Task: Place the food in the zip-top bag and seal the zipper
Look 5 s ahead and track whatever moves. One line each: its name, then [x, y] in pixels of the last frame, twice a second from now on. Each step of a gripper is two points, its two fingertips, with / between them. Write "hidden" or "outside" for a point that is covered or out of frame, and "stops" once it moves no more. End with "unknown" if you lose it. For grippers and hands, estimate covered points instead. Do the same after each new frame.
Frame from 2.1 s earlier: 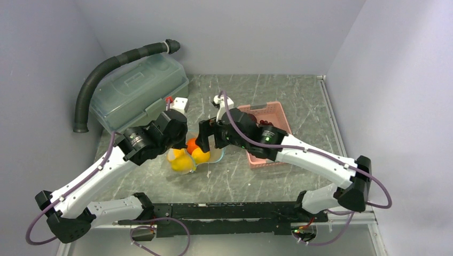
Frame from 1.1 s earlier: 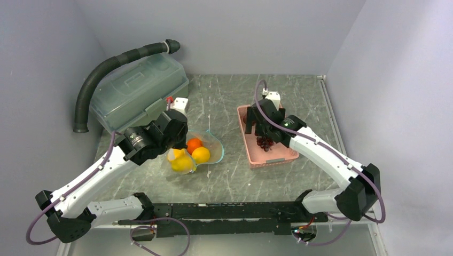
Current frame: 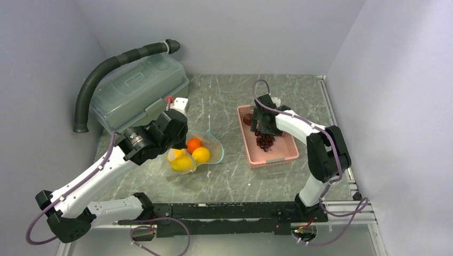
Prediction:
bunch of dark red grapes: [265, 135] [264, 138] [265, 135] [268, 127] [257, 126] [240, 128] [222, 135] [209, 145] [201, 152] [197, 150] [189, 151]
orange fruit: [195, 146] [195, 146] [195, 146] [195, 146] [195, 146] [195, 146] [195, 146] [195, 146] [194, 146] [192, 146] [184, 148]
round yellow lemon: [201, 155] [201, 155] [201, 155] [201, 155] [201, 155] [201, 155] [201, 156] [201, 157] [200, 158] [199, 160] [193, 158]
yellow bell pepper: [178, 152] [178, 152] [178, 152] [178, 152] [178, 152] [178, 152] [178, 153] [177, 153] [176, 153] [174, 154] [168, 160]
robot's right gripper: [256, 131]/[274, 134] [260, 131]/[265, 132] [264, 129]/[265, 129] [267, 121]/[268, 121] [260, 119]/[260, 120] [239, 126]/[240, 126] [223, 133]/[224, 132] [210, 142]/[210, 141] [200, 150]/[201, 150] [191, 143]/[191, 143] [184, 144]/[192, 140]

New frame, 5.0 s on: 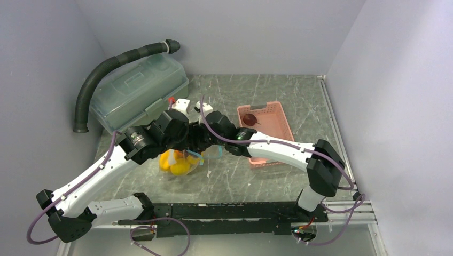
robot's right gripper: [184, 144]/[192, 141] [190, 133]/[200, 129] [215, 127]/[229, 123] [237, 122]/[253, 120] [248, 123]/[266, 121] [249, 123]/[267, 123] [243, 117]/[260, 117] [243, 118]/[259, 117] [244, 118]/[257, 117] [246, 120]/[257, 119] [250, 117]/[262, 116]

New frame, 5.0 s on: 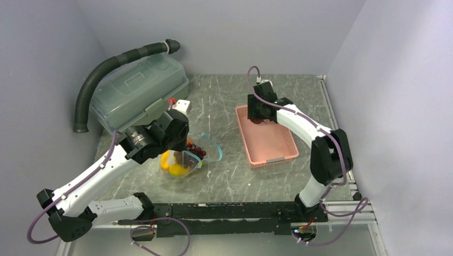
round dark red fruit: [256, 118] [244, 122] [223, 132] [206, 143] [197, 147] [193, 147] stops
robot's right gripper: [250, 116]/[263, 115] [241, 118]/[253, 118] [216, 132]/[227, 129] [197, 145]/[208, 141] [187, 148]/[197, 146] [183, 145]/[194, 143] [181, 144]/[197, 142] [185, 145]/[202, 142] [195, 141]/[211, 138] [211, 152]/[228, 149] [213, 157]/[226, 156]

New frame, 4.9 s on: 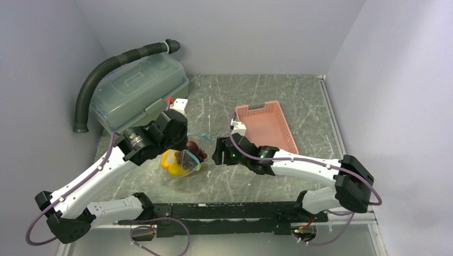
clear zip-top bag with blue zipper: [188, 154] [188, 154] [200, 149] [212, 153] [218, 157] [217, 156] [217, 156] [217, 156] [215, 156] [212, 149] [207, 144]
bunch of dark red grapes: [192, 156] [192, 156] [201, 150] [211, 154] [215, 157] [215, 157] [215, 157] [215, 157] [215, 157] [211, 151] [206, 146]
round dark red fruit: [192, 147] [191, 147] [192, 142] [201, 148] [205, 153] [205, 154] [205, 154] [205, 154] [204, 155] [199, 149] [194, 146]
orange fruit: [186, 146] [186, 146] [203, 140] [217, 141] [221, 143] [220, 143] [219, 143] [219, 143] [219, 143] [216, 137] [209, 132]
round yellow lemon: [193, 160] [193, 160] [211, 153] [225, 156] [229, 159] [229, 158] [229, 158] [229, 158] [228, 158] [225, 149] [218, 137]
oblong yellow fruit: [178, 169] [179, 169] [200, 167] [217, 170] [222, 172] [222, 172] [222, 172] [222, 172] [222, 172] [220, 166] [214, 159]
yellow bell pepper: [168, 160] [170, 159] [191, 161] [207, 166] [211, 168] [212, 168] [212, 168] [212, 168] [212, 168] [207, 159] [199, 149]
robot's left gripper: [186, 139]/[187, 140] [186, 140]/[187, 140] [182, 138]/[183, 138] [182, 139]/[183, 139] [184, 145]/[191, 145] [186, 137]/[200, 139] [192, 139]/[206, 141] [195, 140]/[208, 142] [195, 142]/[202, 143] [195, 135]/[195, 135] [191, 134]/[191, 134]
robot's right gripper: [213, 156]/[226, 155] [216, 156]/[217, 156] [216, 141]/[216, 141] [222, 140]/[222, 140] [226, 148]/[226, 148] [224, 145]/[224, 145] [224, 145]/[224, 145] [224, 145]/[224, 145] [223, 146]/[224, 146] [221, 138]/[221, 138] [217, 138]/[217, 138]

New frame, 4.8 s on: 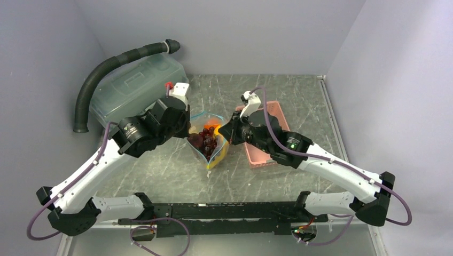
clear zip-top bag with blue zipper: [208, 139] [203, 155] [201, 154] [198, 150] [196, 147] [195, 144] [194, 143] [193, 143] [192, 142] [197, 151] [202, 163]
bunch of dark red grapes: [207, 141] [202, 155] [204, 157] [201, 153] [198, 148] [196, 146] [195, 145] [195, 144] [194, 145] [200, 156] [210, 169]
round dark red fruit: [195, 141] [193, 156] [190, 156] [188, 153] [186, 150] [186, 148] [185, 148] [185, 147] [185, 147] [191, 156] [197, 167]
orange fruit: [212, 127] [205, 141] [201, 143] [198, 140] [195, 136] [195, 133] [194, 131] [193, 131] [192, 131] [197, 143] [208, 157]
round yellow lemon: [221, 133] [213, 145] [211, 146] [208, 143] [204, 140] [205, 137] [204, 137] [203, 135] [202, 134] [208, 143] [211, 153]
oblong yellow fruit: [218, 156] [205, 168] [201, 171] [197, 168] [193, 164] [194, 161] [192, 160] [194, 160] [194, 160] [206, 170] [221, 179]
yellow bell pepper: [201, 144] [195, 158] [189, 160] [184, 157] [180, 152] [180, 148] [179, 147] [179, 147] [177, 148] [191, 165] [205, 183]
robot's left gripper: [190, 125]/[190, 125] [193, 141]/[193, 141] [192, 137]/[192, 137] [192, 137]/[192, 137] [188, 129]/[188, 129] [187, 125]/[187, 125] [188, 124]/[188, 124] [186, 123]/[186, 123] [185, 123]/[185, 123] [181, 125]/[186, 125] [176, 129]/[186, 129]
robot's right gripper: [220, 130]/[220, 130] [216, 148]/[216, 148] [213, 143]/[219, 142] [205, 150]/[219, 145] [205, 159]/[220, 154] [198, 167]/[215, 161] [193, 165]/[212, 162] [196, 157]/[208, 157] [201, 154]/[203, 154] [206, 156]/[207, 156] [211, 162]/[211, 161]

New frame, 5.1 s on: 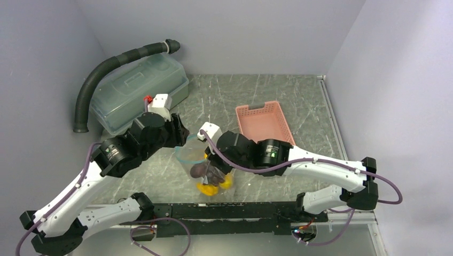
clear zip-top bag with blue zipper: [203, 166] [203, 182] [209, 197] [206, 194] [207, 191] [205, 186] [203, 182] [203, 181] [201, 185] stops
bunch of dark red grapes: [213, 173] [211, 184] [215, 196] [214, 193] [215, 190] [212, 185] [214, 180] [214, 178] [213, 180] [212, 182] [215, 184]
round dark red fruit: [198, 170] [191, 187] [193, 200] [191, 197] [196, 196] [200, 194] [196, 191] [194, 190] [193, 193] stops
orange fruit: [211, 161] hidden hidden hidden hidden [199, 194] hidden hidden hidden hidden hidden
round yellow lemon: [212, 156] [201, 168] [204, 182] [201, 178] [202, 176] [198, 180] [198, 169] [196, 174] [194, 179] stops
oblong yellow fruit: [225, 181] [227, 186] [231, 200] [229, 196] [231, 190] [228, 180] [230, 177] [228, 175] [225, 179] [223, 184] [226, 185]
yellow bell pepper: [208, 187] [210, 199] [214, 215] [213, 212] [218, 206] [222, 197] [217, 198] [217, 196] [216, 199] stops
robot's left gripper: [176, 131]/[188, 131] [187, 137]/[202, 147] [204, 152]/[209, 171] [213, 163]/[210, 184] [213, 167]/[210, 184] [211, 165]/[210, 181] [209, 160]/[211, 178] [208, 166]/[209, 169] [207, 168]/[207, 168] [209, 170]/[209, 170] [211, 171]/[211, 171]
robot's right gripper: [212, 162]/[212, 161] [214, 173]/[214, 172] [212, 184]/[213, 183] [212, 184]/[212, 182] [215, 176]/[215, 175] [216, 170]/[216, 169] [212, 168]/[212, 167] [211, 167]/[212, 166] [213, 173]/[219, 161] [222, 182]/[224, 162] [219, 176]/[221, 159]

